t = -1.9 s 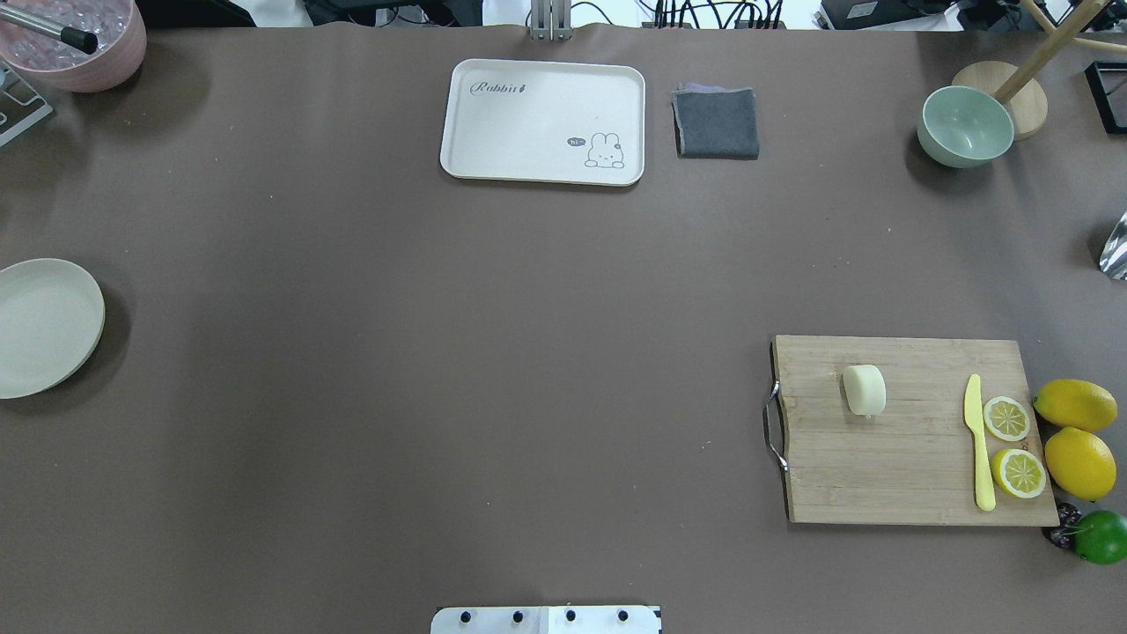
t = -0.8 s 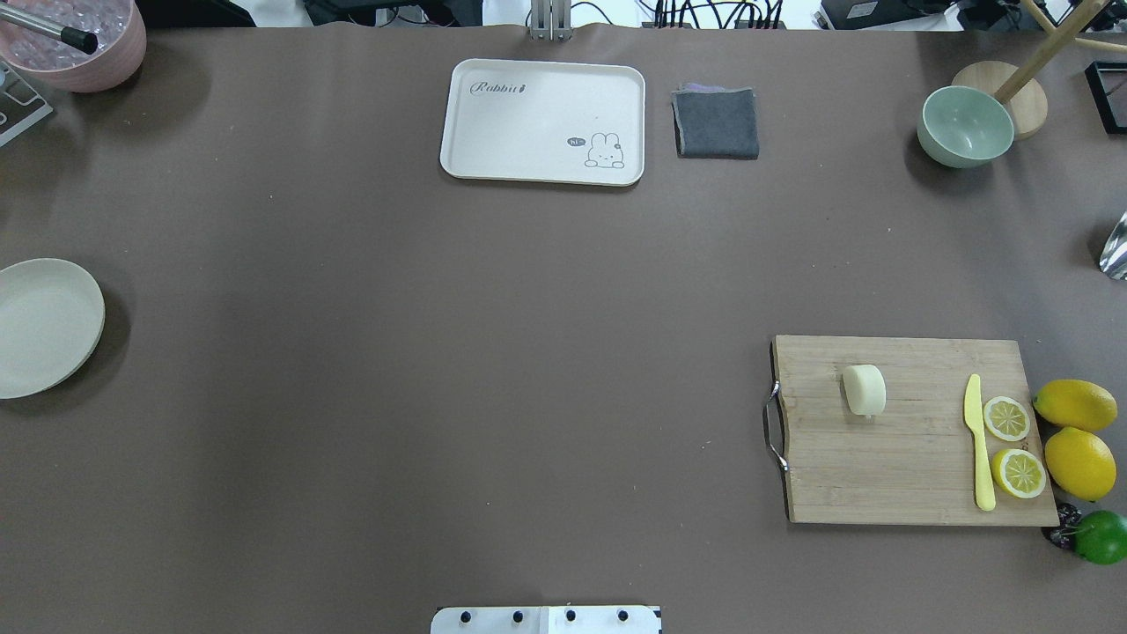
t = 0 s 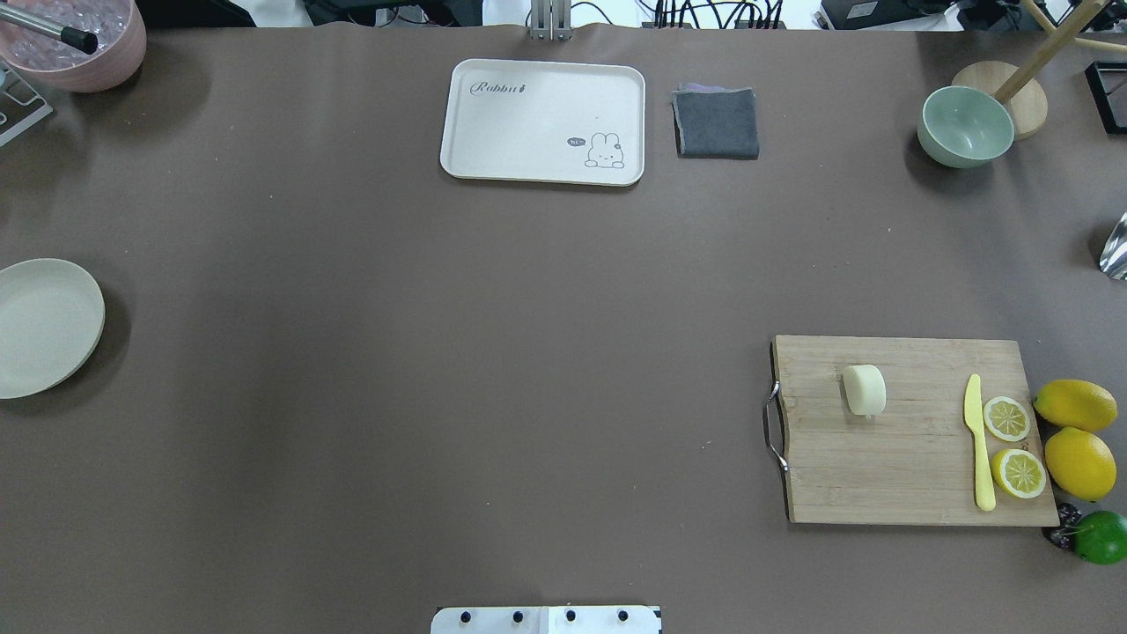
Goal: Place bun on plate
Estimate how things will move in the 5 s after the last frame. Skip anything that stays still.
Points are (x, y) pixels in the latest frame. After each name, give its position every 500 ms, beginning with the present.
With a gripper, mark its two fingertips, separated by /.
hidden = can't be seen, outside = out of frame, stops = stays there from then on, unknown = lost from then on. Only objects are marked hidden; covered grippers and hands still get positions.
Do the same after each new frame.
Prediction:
round cream plate: (30, 328) (30, 328) (30, 328) (30, 328) (30, 328) (30, 328) (30, 328) (32, 331) (37, 334) (100, 281) (188, 206)
robot's left gripper: outside outside outside outside outside outside outside outside outside (15, 255)/(17, 257) (89, 167)/(90, 168)
robot's right gripper: outside outside outside outside outside outside outside outside outside outside (1098, 134)/outside

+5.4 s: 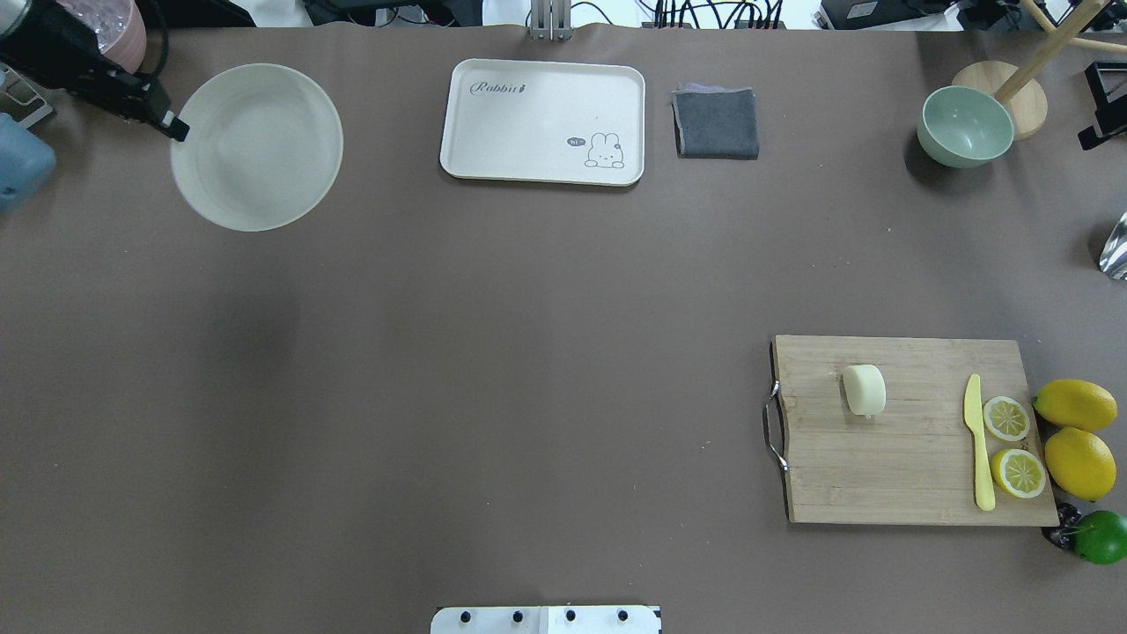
round cream plate: (257, 146) (376, 149) (487, 231) (532, 289) (544, 323) stops
robot's left gripper: (179, 134)/(181, 135) (318, 151)/(321, 151) (414, 225)/(416, 225) (459, 288)/(462, 289) (470, 311)/(474, 312) (444, 279)/(488, 284) (328, 164)/(387, 165) (195, 74)/(252, 77) (145, 67)/(201, 73) (134, 77)/(190, 83) (129, 72)/(186, 79)
robot's right gripper: (1084, 142)/outside (1084, 142)/outside (1084, 141)/outside (1084, 140)/outside (1080, 132)/outside (1073, 120)/outside (1033, 127)/(1101, 116) (921, 179)/(988, 179) (868, 270)/(935, 271) (866, 336)/(932, 333) (859, 368)/(926, 363)

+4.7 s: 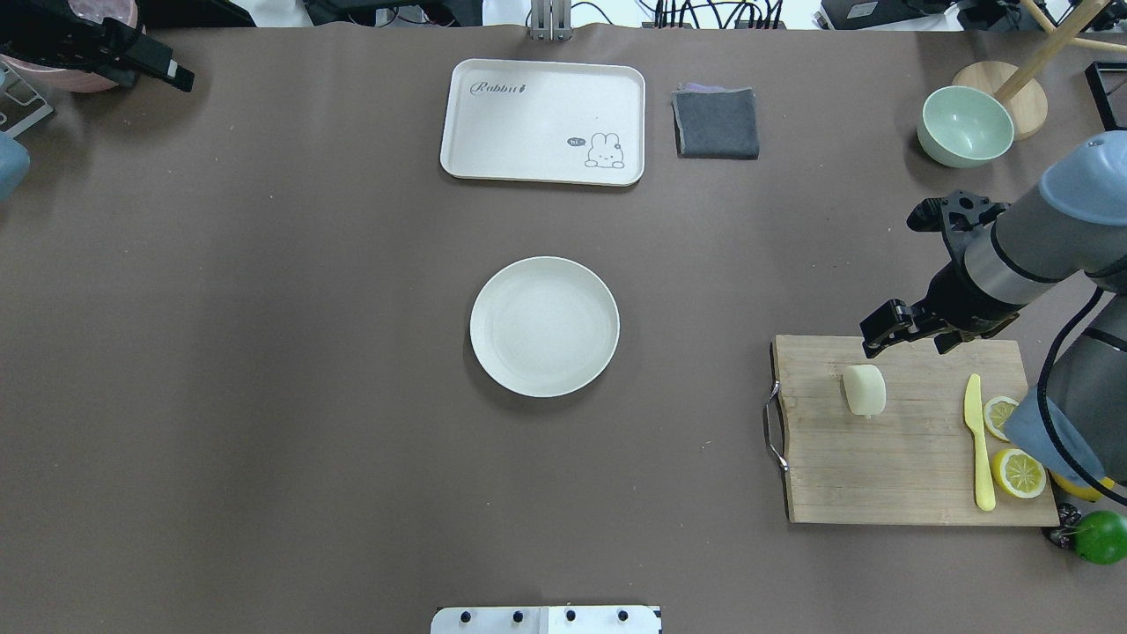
white steamed bun: (865, 389) (865, 389) (865, 389) (865, 389) (863, 390) (859, 389) (833, 355) (785, 288) (715, 225) (646, 233) (585, 270)
robot's left gripper: (132, 77)/(188, 83) (128, 70)/(186, 77) (122, 79)/(180, 87) (124, 84)/(181, 92) (130, 88)/(189, 98) (130, 91)/(189, 100) (128, 94)/(187, 103) (133, 90)/(191, 99) (149, 99)/(206, 109) (163, 103)/(220, 114) (168, 105)/(224, 116)
robot's right gripper: (867, 351)/(933, 347) (851, 376)/(917, 371) (846, 380)/(912, 373) (836, 381)/(901, 372) (837, 378)/(882, 371) (847, 374)/(862, 372) (841, 350)/(847, 349) (798, 278)/(802, 277) (715, 210)/(720, 210) (644, 215)/(649, 214) (579, 257)/(583, 256)

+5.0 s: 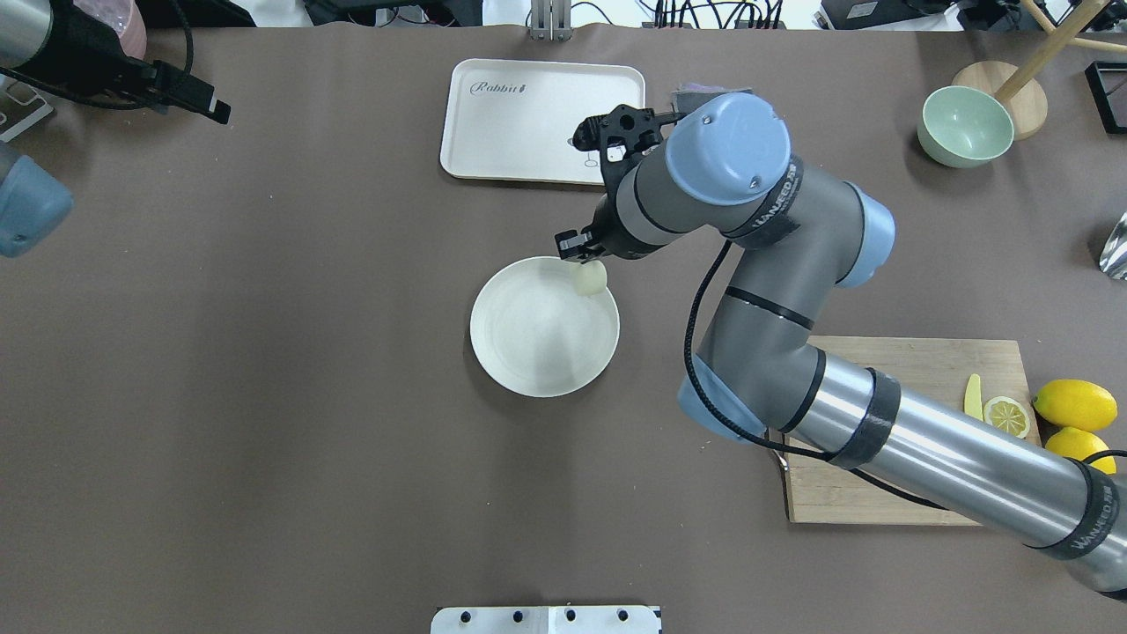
white steamed bun: (586, 269) (555, 292) (534, 304) stops
robot's left gripper: (168, 105)/(224, 116) (166, 106)/(222, 117) (156, 105)/(214, 116) (152, 102)/(210, 113) (120, 71)/(181, 80) (34, 19)/(100, 25) outside outside outside outside outside
robot's right gripper: (581, 255)/(585, 254) (548, 276)/(552, 275) (530, 292)/(538, 290) (500, 299)/(550, 283) (531, 239)/(593, 224) (669, 149)/(728, 137) (781, 92)/(840, 79) (949, 44)/(1009, 28) (1082, 73)/outside (1117, 102)/outside (1116, 98)/outside

